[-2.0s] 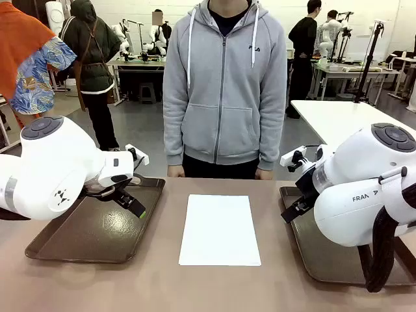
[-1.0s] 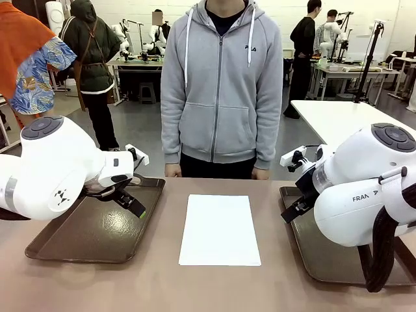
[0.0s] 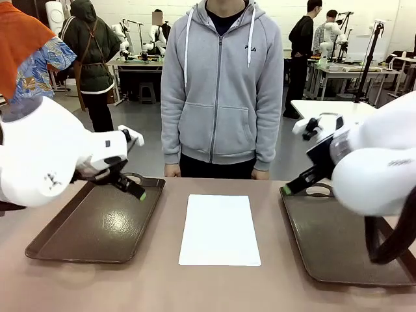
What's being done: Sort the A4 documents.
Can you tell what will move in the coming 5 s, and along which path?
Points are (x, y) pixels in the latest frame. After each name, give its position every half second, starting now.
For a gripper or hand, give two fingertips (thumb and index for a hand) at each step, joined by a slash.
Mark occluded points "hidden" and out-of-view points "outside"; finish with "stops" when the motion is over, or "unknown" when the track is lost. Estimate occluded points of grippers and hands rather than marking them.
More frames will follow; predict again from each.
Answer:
robot's left gripper: (142, 198)/(120, 185) (115, 162)/(98, 154) (82, 171)/(72, 161) stops
robot's right gripper: (311, 174)/(288, 187) (356, 154)/(339, 165) (371, 141)/(357, 151) (371, 142)/(358, 151) (369, 149)/(357, 159) (376, 155)/(363, 165) (386, 157)/(372, 167) stops

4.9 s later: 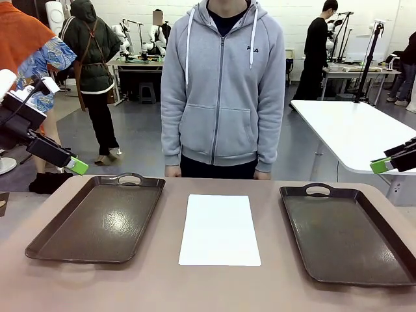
white A4 sheet: (219, 228) (219, 228) (219, 228) (219, 228) (216, 228) (207, 226) (225, 168) (230, 142) (225, 138) (221, 134) (221, 131)
hand on the left: (180, 177)/(175, 181) (193, 159)/(189, 165) (200, 166)/(190, 175) (201, 204)/(180, 207) (194, 205)/(181, 204) (183, 196)/(177, 197) (195, 159)/(194, 164) (199, 142)/(198, 147) (198, 138)/(195, 142) (196, 133)/(191, 137) (166, 144)/(156, 148)
hand on the right: (254, 179)/(259, 183) (255, 180)/(260, 184) (256, 180)/(261, 184) (254, 179)/(259, 183) (249, 179)/(254, 183) (254, 177)/(258, 181) (255, 148)/(260, 159) (255, 135)/(258, 148) (255, 132)/(252, 144) (254, 130)/(246, 140) (255, 128)/(246, 137)

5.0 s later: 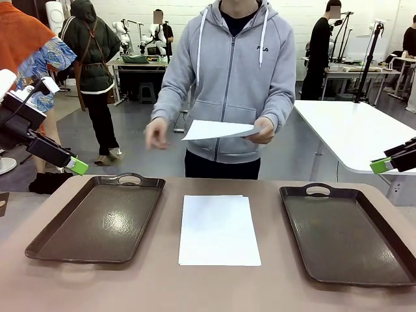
hand on the left: (166, 144)/(156, 148) (127, 172)/(104, 180) (127, 171)/(108, 182) (126, 170)/(107, 182) (127, 169)/(107, 182) (127, 168)/(106, 181) (126, 168)/(104, 181) (124, 168)/(103, 181) (125, 169)/(104, 183) stops
hand on the right: (255, 128)/(246, 137) (261, 131)/(252, 138) (262, 133)/(254, 139) (258, 134)/(253, 140) (253, 134)/(251, 140) (249, 134)/(249, 140) (247, 133)/(249, 139) (246, 134)/(248, 139) (245, 135)/(247, 141) (247, 134)/(249, 142) (248, 134)/(251, 140)
robot's left gripper: (83, 170)/(74, 160) (83, 170)/(74, 160) (83, 170)/(74, 160) (83, 170)/(74, 160) (94, 164)/(83, 161) (137, 132)/(127, 149) (165, 114)/(156, 138) (187, 122)/(179, 147) (193, 115)/(188, 143) (196, 123)/(194, 140) (195, 129)/(194, 131)

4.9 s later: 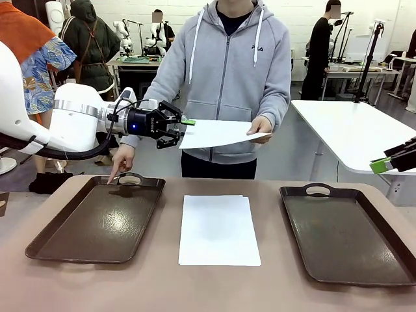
white A4 sheet: (221, 133) (222, 135) (223, 138) (223, 143) (222, 145) (222, 146) (208, 149) (200, 156) (186, 166) (149, 187) (137, 193)
hand on the right: (248, 134)/(250, 141) (249, 132)/(255, 138) (250, 131)/(259, 136) (253, 130)/(259, 135) (254, 130)/(259, 136) (255, 130)/(258, 137) (252, 139)/(254, 145) (253, 164)/(258, 168) (257, 178)/(262, 182) stops
robot's left gripper: (195, 127)/(194, 133) (195, 129)/(195, 129) (195, 131)/(195, 131) (196, 132)/(196, 132) (195, 132)/(195, 132) (195, 132)/(195, 132) (195, 132)/(195, 132) (195, 132)/(195, 133) (174, 141)/(174, 141) (141, 157)/(141, 157) (133, 165)/(133, 165)

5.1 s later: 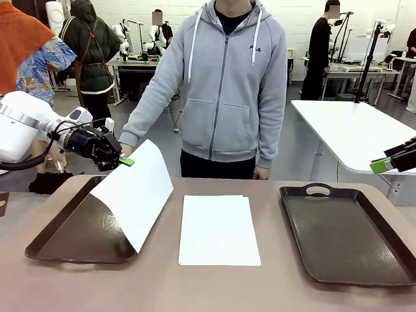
white A4 sheet: (136, 193) (132, 204) (127, 209) (118, 211) (113, 214) (117, 214) (112, 214) (109, 214) stops
hand on the left: (126, 168)/(106, 182) (125, 167)/(105, 181) (124, 167)/(105, 180) (124, 167)/(106, 179) (124, 167)/(106, 179) (125, 168)/(107, 179) (124, 164)/(106, 175) (138, 151)/(129, 152) (166, 167)/(160, 168) (178, 174)/(173, 176) (178, 175)/(173, 177)
robot's left gripper: (132, 166)/(132, 166) (123, 181)/(123, 181) (112, 186)/(112, 186) (99, 192)/(99, 192) (96, 191)/(96, 191) (98, 195)/(98, 195) (95, 193)/(87, 196) (100, 187)/(77, 194) (101, 182)/(77, 190) stops

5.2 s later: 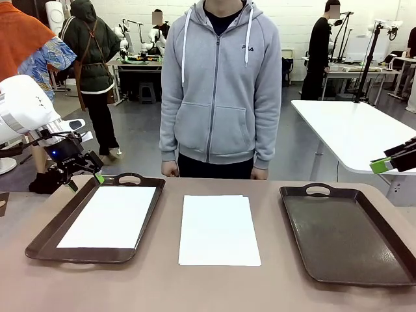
white A4 sheet: (217, 228) (217, 228) (217, 228) (217, 228) (217, 228) (217, 228) (217, 228) (217, 228) (219, 215) (225, 181) (231, 148)
hand on the left: (177, 175)/(172, 177) (177, 175)/(172, 177) (177, 175)/(172, 177) (177, 176)/(172, 178) (177, 176)/(172, 178) (180, 179)/(173, 181) (186, 188)/(175, 189) (192, 196)/(176, 197) (197, 191)/(180, 192) (199, 166)/(186, 168) (201, 140)/(192, 143)
hand on the right: (251, 178)/(256, 182) (250, 178)/(255, 182) (250, 178)/(256, 182) (251, 178)/(256, 182) (251, 179)/(257, 182) (250, 180)/(256, 185) (245, 184)/(253, 192) (240, 188)/(250, 199) (239, 181)/(250, 193) (245, 159)/(256, 167) (251, 136)/(261, 142)
robot's left gripper: (100, 183)/(77, 191) (95, 159)/(70, 163) (70, 141)/(54, 138) (50, 130)/(40, 125) (67, 116)/(49, 120) (66, 128)/(50, 128) stops

